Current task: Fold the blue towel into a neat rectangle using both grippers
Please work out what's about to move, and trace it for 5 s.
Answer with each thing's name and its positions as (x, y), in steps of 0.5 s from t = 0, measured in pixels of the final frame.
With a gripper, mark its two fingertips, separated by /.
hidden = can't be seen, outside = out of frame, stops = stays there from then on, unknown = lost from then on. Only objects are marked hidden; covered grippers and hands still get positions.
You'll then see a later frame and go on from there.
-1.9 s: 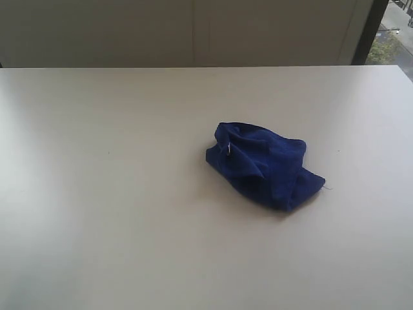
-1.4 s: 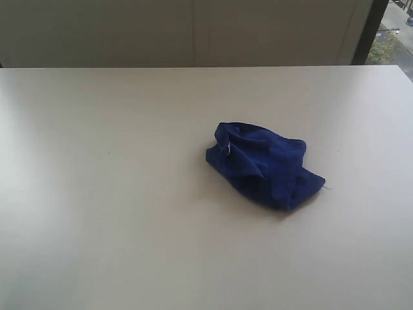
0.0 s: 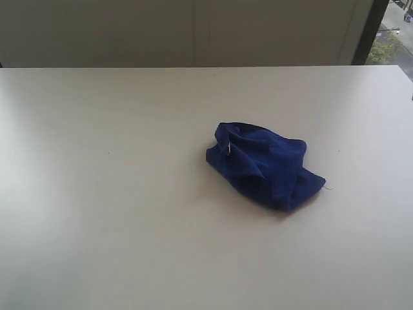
robot's right gripper: outside (282, 123)/(288, 124) (253, 130)/(269, 133) (244, 140)/(259, 145) (235, 137)/(249, 141) (248, 128)/(263, 132) (242, 140)/(255, 144) (256, 147)/(257, 147) (263, 116)/(264, 116) (277, 144)/(278, 144) (277, 144)/(278, 144)

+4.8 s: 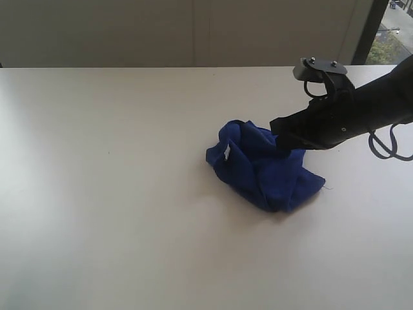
blue towel: (265, 165) (265, 165) (265, 165) (265, 165) (265, 165) (265, 165) (265, 165) (261, 167) (249, 171) (237, 176) (223, 191)
robot's left gripper: outside outside outside (96, 178)/(98, 178) (193, 157)/(195, 157) (204, 155)/(230, 159) (211, 156)/(239, 162) (220, 157)/(234, 160) (225, 151)/(227, 152) (154, 113)/(157, 115) outside
robot's right gripper: (277, 144)/(278, 144) (278, 143)/(278, 143) (279, 142)/(279, 142) (280, 141)/(281, 141) (282, 139)/(282, 139) (281, 144)/(281, 144) (281, 144)/(281, 144) (281, 144)/(281, 144) (286, 130)/(287, 130) (325, 74)/(325, 74) outside

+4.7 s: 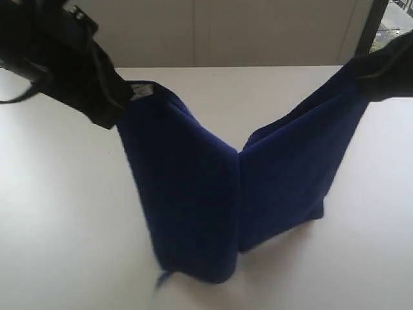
blue towel: (232, 178) (217, 203) (210, 242) (207, 259) (201, 230) (195, 216) (193, 206) (185, 188) stops
robot's left gripper: (119, 90)/(122, 92) outside outside outside (18, 122)/(22, 123) (43, 126)/(46, 126) (45, 133)/(48, 134) (27, 123)/(30, 123) (24, 119)/(43, 119) outside/(6, 99) (14, 169)/(17, 169)
robot's right gripper: (361, 65)/(362, 65) outside outside outside (374, 111)/(375, 111) (328, 118)/(328, 118) (340, 122)/(340, 122) (333, 118)/(333, 118) (325, 120)/(333, 119) (341, 101)/(346, 101) (348, 167)/(348, 167)

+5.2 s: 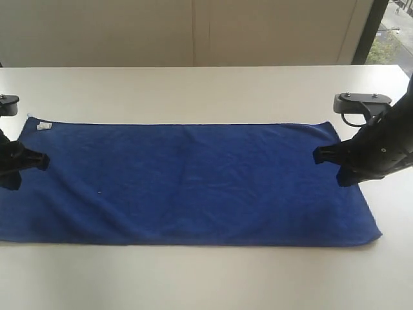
blue towel: (183, 187) (183, 187) (183, 187) (181, 187) (181, 187) (191, 187) (205, 186) (216, 186) stops
robot's left gripper: (12, 184)/(14, 184) outside/(1, 192) outside outside outside outside outside outside (11, 184)/(13, 184) outside outside
robot's right gripper: (340, 182)/(340, 182) (337, 176)/(337, 176) (327, 177)/(328, 177) (327, 177)/(327, 177) (327, 176)/(327, 176) (352, 172)/(352, 172) (369, 172)/(369, 172) (379, 172)/(379, 172) (387, 149)/(387, 149) (386, 153)/(387, 153) (372, 162)/(396, 164)

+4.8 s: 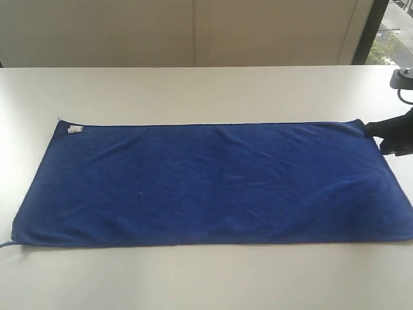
blue towel: (216, 186) (216, 186) (216, 186) (227, 186) (245, 185) (263, 184) (235, 182) (207, 184) (185, 186) stops
robot's right gripper: (381, 151)/(395, 152) (368, 170)/(394, 172) (373, 173)/(392, 173) (391, 172)/(392, 172) outside outside (299, 82)/(300, 82) (162, 90)/(163, 90) (117, 138)/(118, 137) (94, 176)/(107, 170) (82, 145)/(110, 137)

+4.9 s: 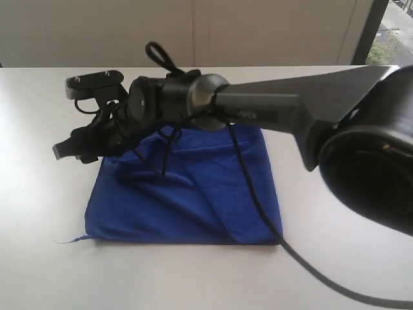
blue towel: (185, 185) (185, 185) (185, 185) (236, 167) (264, 189) (264, 189) (248, 181) (232, 173) (219, 167) (219, 167) (222, 168)
robot's right gripper: (73, 152)/(104, 143) (191, 137)/(192, 136) (210, 139)/(210, 139) (274, 147)/(274, 147) (318, 175)/(318, 175) (225, 152)/(225, 152) (199, 178)/(199, 178) (175, 150)/(175, 150) (175, 139)/(175, 139) (255, 144)/(255, 144) (272, 174)/(272, 174)

